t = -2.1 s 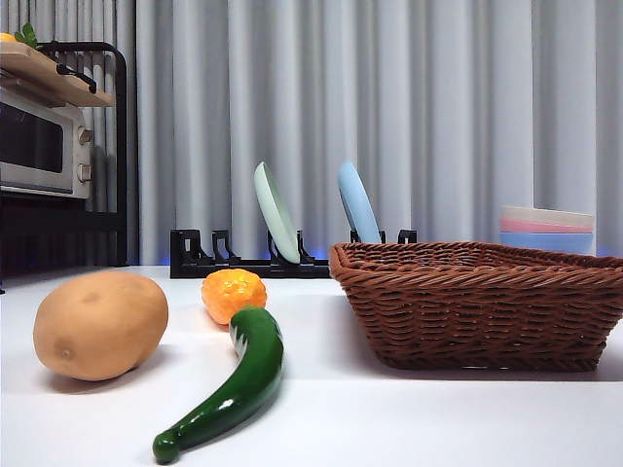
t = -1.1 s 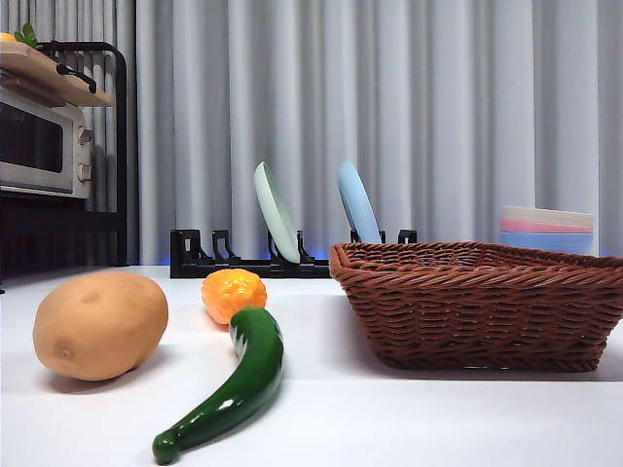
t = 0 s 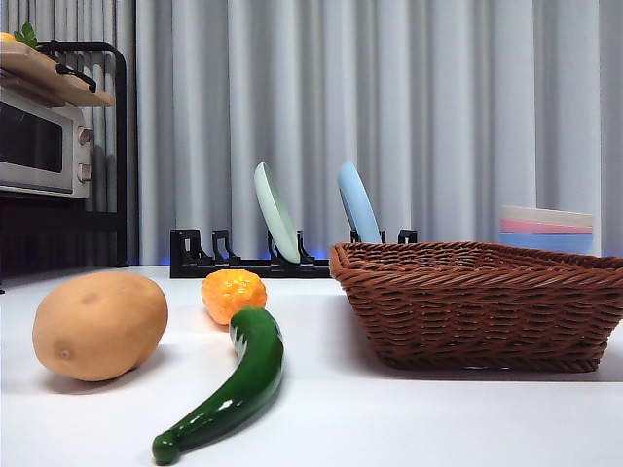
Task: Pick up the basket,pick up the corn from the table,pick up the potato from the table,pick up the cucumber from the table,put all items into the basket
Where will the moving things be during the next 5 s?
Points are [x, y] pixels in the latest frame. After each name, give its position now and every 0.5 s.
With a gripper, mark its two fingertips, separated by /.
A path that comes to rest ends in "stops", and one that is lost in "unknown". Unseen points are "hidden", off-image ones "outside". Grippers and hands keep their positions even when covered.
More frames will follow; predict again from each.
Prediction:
brown wicker basket: [486, 306] [486, 306] [486, 306] [486, 306] [492, 294] [501, 209] [505, 159] [454, 186] [386, 204] [369, 194] [394, 195]
yellow corn cob: [234, 296] [234, 296] [234, 296] [234, 296] [234, 296] [234, 296] [226, 296] [254, 159] [299, 81] [331, 168] [358, 191]
left gripper: outside outside [83, 90]/[104, 68] [91, 124]/[138, 76] [97, 140]/[156, 88] [157, 222]/[227, 188] [196, 285]/[262, 278] [228, 159]/[293, 153] [274, 80]/[340, 73] [238, 83]/[305, 99] [72, 24]/[125, 39]
right gripper: outside outside [558, 108]/[584, 122] [525, 191]/[587, 217] [527, 237]/[562, 242] [535, 159]/[549, 153] [539, 108]/[551, 101] [487, 138]/[500, 131] [426, 162]/[438, 155] [415, 156]/[429, 150] [437, 158]/[450, 150]

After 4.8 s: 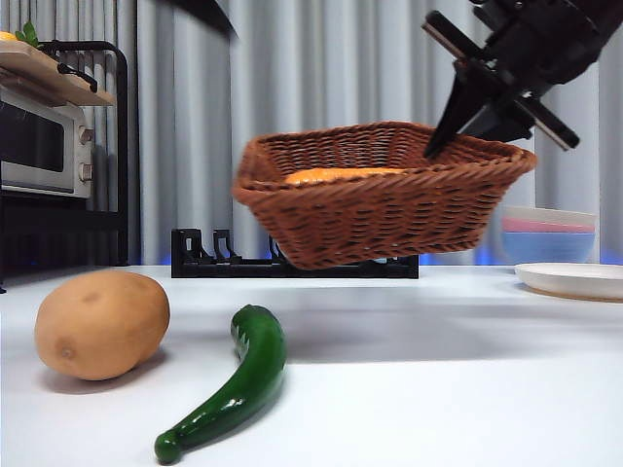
brown wicker basket: [383, 195] [405, 196] [407, 197] [410, 197] [396, 196] [386, 197] [398, 194] [419, 188] [426, 184] stops
yellow corn cob: [348, 188] [368, 194] [371, 195] [374, 197] [357, 191] [346, 189] [360, 190] [382, 187] [389, 184] stops
tan potato: [101, 326] [101, 326] [101, 324] [104, 239] [226, 77] [328, 128] [356, 164] [380, 163] [388, 160] stops
green cucumber: [241, 384] [241, 384] [241, 384] [241, 384] [241, 384] [241, 384] [241, 384] [241, 384] [241, 384] [205, 367] hidden
left gripper: [161, 0]/[235, 37] [6, 69]/[48, 69] [39, 204]/[116, 219] [58, 230]/[174, 246] [181, 87]/[283, 71] [290, 141]/[372, 114] outside [165, 240]/[305, 209] [187, 327]/[319, 310] [231, 343]/[283, 356] outside
right gripper: [426, 157]/[440, 150] [446, 159]/[459, 151] [448, 159]/[461, 151] [450, 160]/[462, 152] [435, 158]/[448, 151] [425, 158]/[439, 150] [436, 156]/[450, 148] [457, 152]/[471, 145] [464, 150]/[478, 144] stops

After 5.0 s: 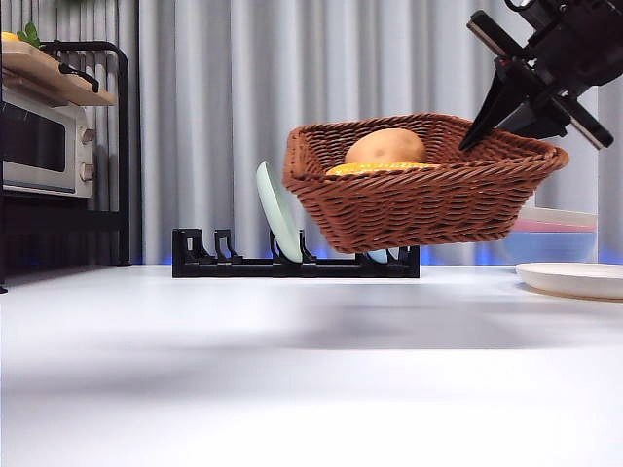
brown wicker basket: [423, 183] [379, 185] [379, 212] [351, 289] [346, 303] stops
yellow corn cob: [386, 181] [339, 178] [339, 204] [314, 270] [310, 282] stops
tan potato: [386, 159] [340, 155] [342, 182] [329, 256] [327, 271] stops
green cucumber: hidden [283, 102] [323, 189] [306, 265] [303, 280] stops
left gripper: outside [289, 77]/[328, 77] [305, 105]/[363, 84] outside outside outside outside outside outside outside outside
right gripper: [461, 149]/[475, 143] [418, 147]/[431, 141] [421, 169]/[435, 164] [411, 246]/[427, 245] [439, 95]/[475, 118] outside [560, 22]/[565, 29] [577, 54]/[582, 62] [586, 71]/[591, 80] stops

